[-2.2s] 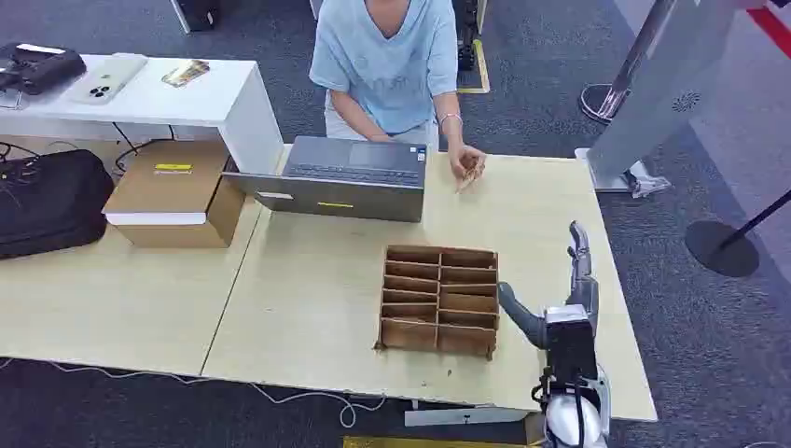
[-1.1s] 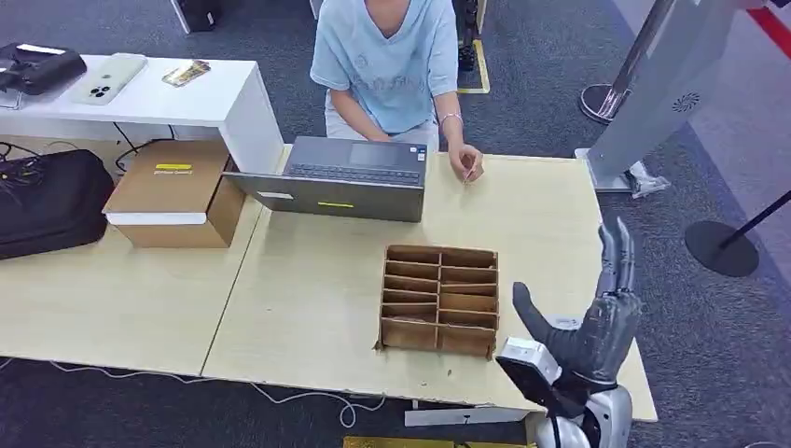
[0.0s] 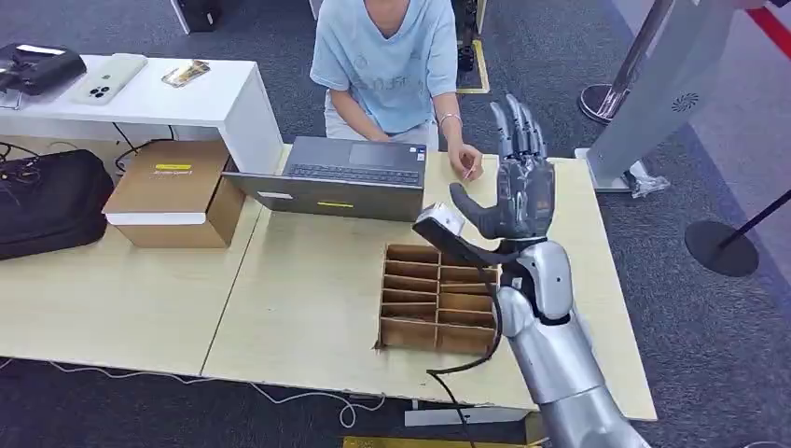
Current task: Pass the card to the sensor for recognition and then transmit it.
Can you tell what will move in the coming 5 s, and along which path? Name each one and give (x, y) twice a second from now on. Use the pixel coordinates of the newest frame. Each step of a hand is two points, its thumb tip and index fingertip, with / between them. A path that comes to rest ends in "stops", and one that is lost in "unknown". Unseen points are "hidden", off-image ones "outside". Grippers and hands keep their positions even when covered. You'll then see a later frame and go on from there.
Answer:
gold card: (468, 168) (472, 160) (475, 153) (478, 145) (480, 107) (481, 69) (483, 74) (496, 81) (547, 182) (632, 288) (627, 322)
robot hand: (455, 187)/(496, 105) (456, 165)/(489, 87) (458, 144)/(483, 68) (460, 123)/(477, 50) (462, 118)/(478, 53) (465, 114)/(480, 56) (475, 90)/(481, 63) (496, 91)/(506, 61) (550, 180)/(571, 163) (634, 286)/(651, 270) (631, 322)/(645, 303)
human hand on the right: (466, 173)/(471, 178) (468, 165)/(474, 170) (471, 156)/(477, 162) (473, 147)/(481, 153) (475, 114)/(482, 116) (476, 82)/(483, 78) (470, 95)/(480, 92) (462, 130)/(472, 133) (477, 170)/(487, 166) (482, 168)/(491, 163) (474, 174)/(481, 174)

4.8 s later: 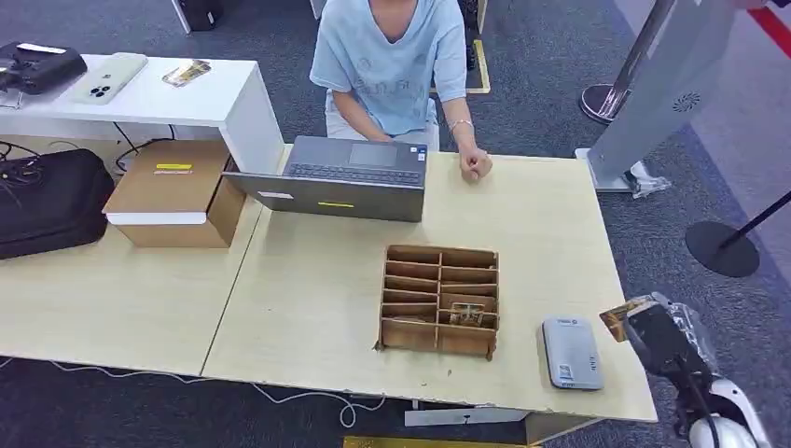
gold card: (629, 317) (623, 330) (609, 339) (598, 348) (594, 350) (590, 351) (585, 350) (586, 340) (576, 288) (542, 191) (504, 112)
robot hand: (634, 317)/(648, 298) (627, 330)/(640, 311) (614, 340)/(630, 319) (603, 347)/(619, 327) (598, 348)/(614, 327) (592, 349)/(607, 326) (587, 347)/(596, 323) (586, 341)/(595, 316) (574, 293)/(583, 269) (537, 196)/(544, 173) (498, 117)/(502, 93)

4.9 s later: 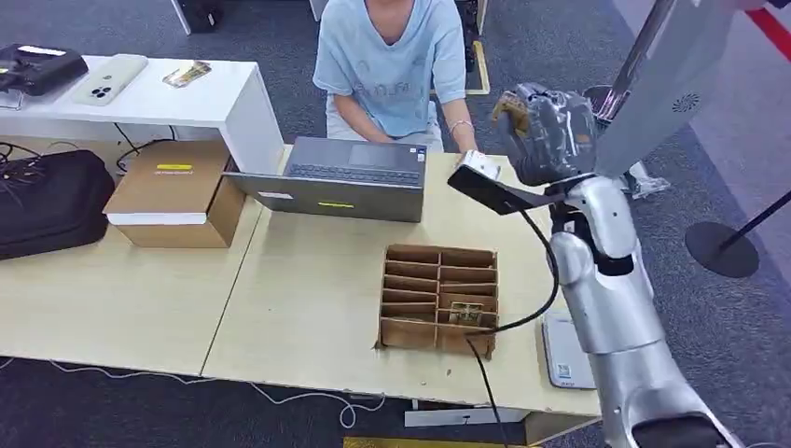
gold card: (514, 114) (462, 106) (410, 97) (393, 96) (400, 99) (407, 103) (413, 109) (419, 111) (451, 127) (477, 152) (476, 161)
robot hand: (508, 119)/(513, 95) (459, 112)/(459, 86) (410, 104)/(406, 77) (395, 103)/(388, 76) (401, 106)/(394, 81) (407, 113)/(403, 81) (412, 121)/(414, 77) (418, 129)/(423, 71) (430, 143)/(472, 69) (511, 196)/(548, 149) (553, 236)/(624, 214)
human hand on the right: (472, 177)/(480, 177) outside outside outside outside outside outside (420, 111)/(428, 119) (443, 125)/(454, 136) (470, 149)/(482, 162) (472, 157)/(481, 170)

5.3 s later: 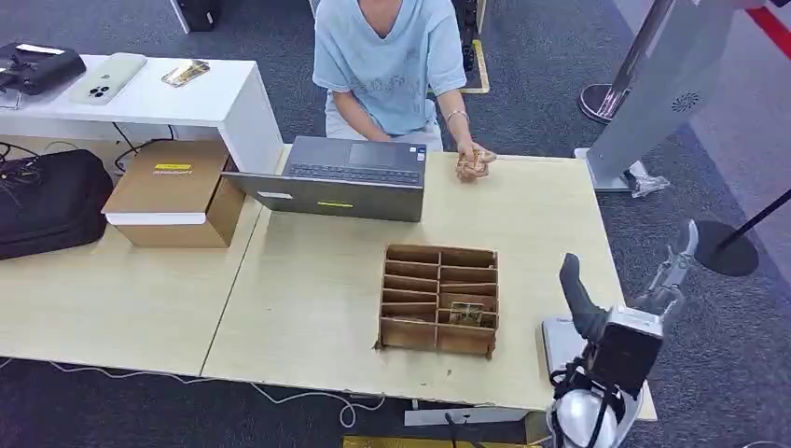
robot hand: (570, 257)/(670, 249) (525, 322)/(573, 244) (531, 329)/(582, 262) (515, 330)/(559, 258) (498, 312)/(530, 256) (488, 310)/(509, 266) (478, 308)/(489, 276) (473, 303)/(481, 272) (468, 297)/(476, 265) (469, 303)/(477, 270) (470, 309)/(477, 276)

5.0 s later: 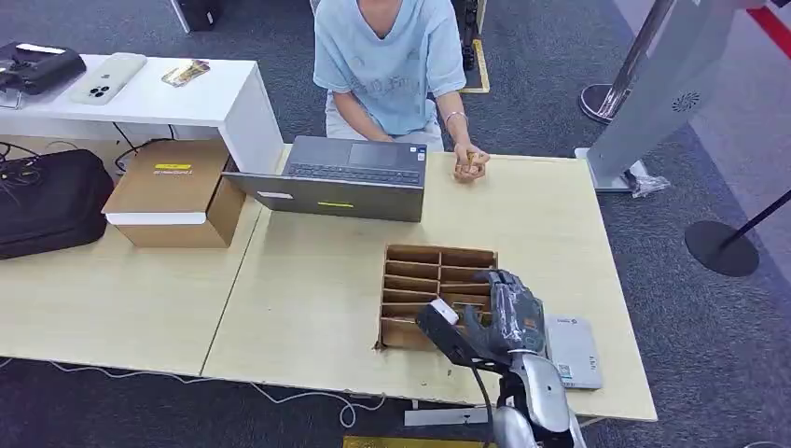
robot hand: (470, 309)/(477, 276) (469, 314)/(478, 280) (471, 315)/(477, 286) (473, 316)/(477, 296) (476, 317)/(477, 306) (476, 316)/(477, 306) (477, 314)/(483, 298) (477, 316)/(482, 303) (481, 311)/(478, 299) (479, 317)/(488, 288) (477, 323)/(498, 277)

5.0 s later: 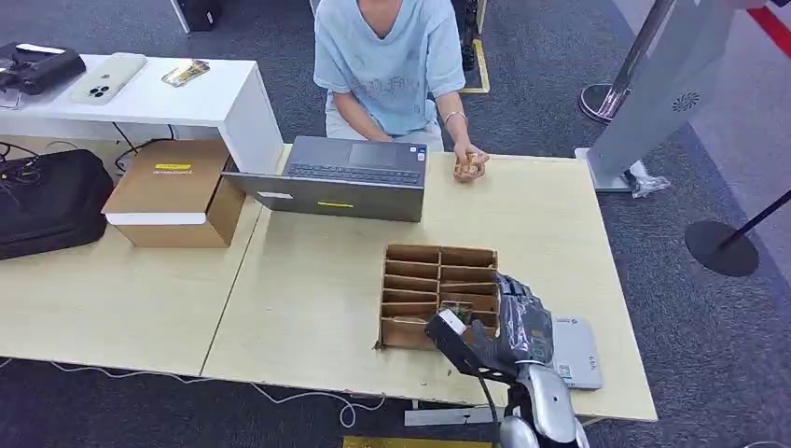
green and gold card: (456, 314) (456, 314) (456, 314) (456, 314) (455, 318) (455, 319) (455, 320) (458, 317) (466, 310) (468, 304) (470, 299)
robot hand: (477, 323)/(498, 277) (483, 322)/(496, 288) (471, 318)/(480, 282) (463, 318)/(468, 290) (456, 323)/(460, 308) (455, 323)/(459, 309) (454, 323)/(458, 310) (459, 319)/(464, 307) (468, 311)/(472, 299) (470, 304)/(473, 292) (470, 297)/(473, 286)

